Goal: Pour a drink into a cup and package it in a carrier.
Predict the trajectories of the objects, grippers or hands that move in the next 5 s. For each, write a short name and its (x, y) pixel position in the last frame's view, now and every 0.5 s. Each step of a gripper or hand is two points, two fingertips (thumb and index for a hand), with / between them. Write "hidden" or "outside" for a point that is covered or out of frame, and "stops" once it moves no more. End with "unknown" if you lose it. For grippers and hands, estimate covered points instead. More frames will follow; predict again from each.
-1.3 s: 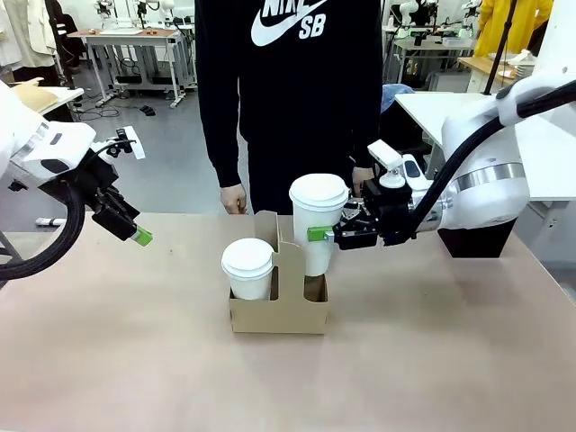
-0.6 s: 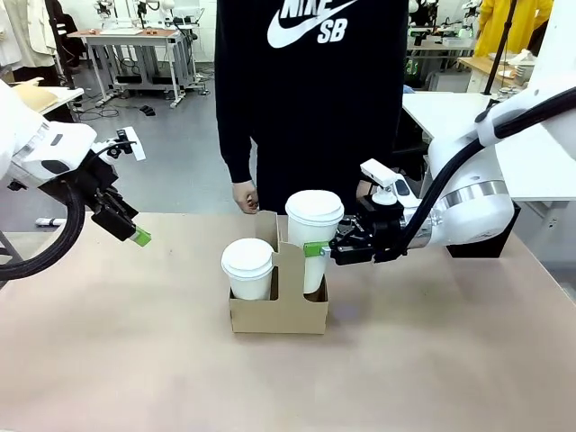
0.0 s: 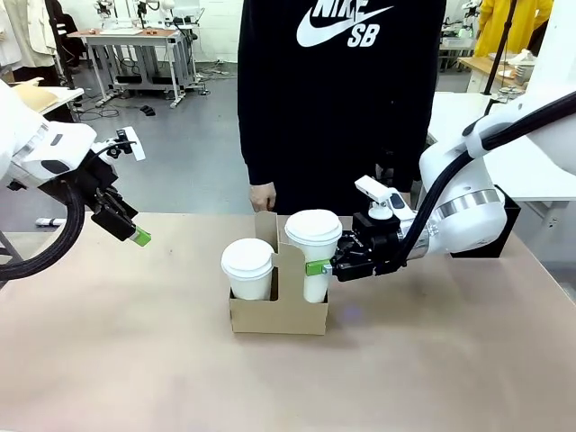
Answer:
white lidded paper cup: (312, 258) (310, 272) (313, 281) stops
hand on the left: (272, 207)/(265, 213) (261, 212)/(255, 215) (256, 213)/(250, 216) (260, 212)/(254, 215) (262, 212)/(256, 215) (264, 212)/(257, 215) (263, 212)/(257, 215) (262, 212)/(255, 215) (265, 212)/(258, 216) (274, 220)/(265, 225) (292, 239)/(277, 248)
robot's right gripper: (290, 249)/(303, 269) (288, 264)/(303, 284) (291, 272)/(309, 296) (299, 263)/(318, 290) (323, 254)/(341, 282) (398, 227)/(399, 247) (452, 233)/(437, 245) (458, 235)/(442, 247) stops

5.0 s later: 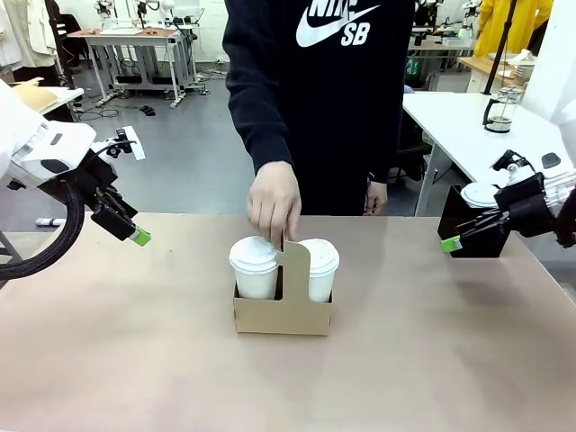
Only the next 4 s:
white lidded paper cup: (312, 282) (326, 238) (347, 188) hidden (468, 117) (508, 116) stops
white lidded paper cup: (256, 279) (280, 240) (347, 185) (429, 149) (498, 121) hidden hidden hidden hidden
brown cardboard cup carrier: (283, 284) (302, 243) (356, 187) (423, 151) (481, 122) (520, 119) stops
hand on the left: (292, 239)/(277, 248) (310, 196)/(302, 201) (368, 142)/(361, 148) (441, 112)/(432, 117) (492, 85)/(498, 87) (541, 86)/(550, 90) (483, 126)/(489, 127) (437, 159)/(438, 160) (408, 184)/(402, 188)

